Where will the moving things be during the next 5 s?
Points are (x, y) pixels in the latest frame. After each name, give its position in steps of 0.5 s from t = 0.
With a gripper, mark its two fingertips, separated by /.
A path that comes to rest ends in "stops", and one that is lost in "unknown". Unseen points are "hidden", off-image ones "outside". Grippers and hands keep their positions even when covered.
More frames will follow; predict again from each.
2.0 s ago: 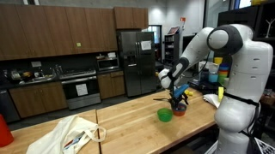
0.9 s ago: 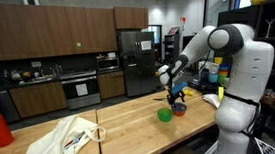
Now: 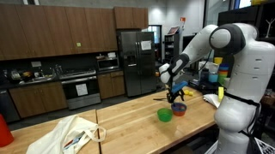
red toy strawberry: (180, 109) (180, 109) (180, 109) (180, 109) (181, 109) (182, 110) (183, 110) (185, 110) (186, 110) (183, 110) (183, 110)
gripper: (183, 101)/(175, 107) (183, 101)/(175, 106) (183, 103)/(176, 108) (184, 106)/(177, 111) (185, 106)/(177, 111) (185, 106)/(177, 112) (185, 107)/(177, 112) (183, 109)/(180, 112) (183, 110)/(181, 112) (184, 107)/(178, 111) (185, 105)/(177, 110)

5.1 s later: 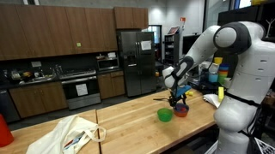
gripper: (185, 105)/(177, 110) (185, 105)/(178, 110) (186, 105)/(178, 110) (187, 105)/(180, 110) (188, 105)/(180, 110) (189, 101)/(181, 104) (190, 100)/(182, 103) (188, 102)/(180, 107) (187, 101)/(178, 105) (191, 98)/(182, 101) (193, 103)/(183, 107)

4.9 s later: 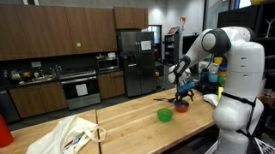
gripper: (192, 101)/(183, 105) (192, 103)/(183, 108) (189, 102)/(181, 107) (187, 98)/(178, 102) (188, 102)/(179, 107) (189, 106)/(181, 111) (188, 105)/(180, 110) (184, 102)/(175, 106) stops

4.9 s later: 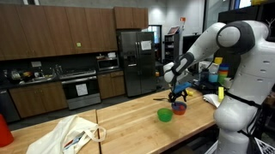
blue bowl: (179, 107) (179, 107) (179, 107) (179, 108) (179, 108) (176, 107) (172, 106) stops
orange bowl: (179, 110) (179, 110) (179, 110) (179, 110) (179, 110) (176, 109) (173, 109) stops
red toy strawberry: (182, 108) (182, 108) (182, 108) (182, 108) (182, 107) (178, 107) (174, 107) (170, 105) stops
gripper: (185, 102)/(176, 106) (185, 103)/(177, 107) (186, 104)/(177, 108) (186, 104)/(177, 108) (185, 105)/(177, 108) (183, 107)/(179, 108) (180, 104)/(179, 104) (179, 102)/(178, 102) stops

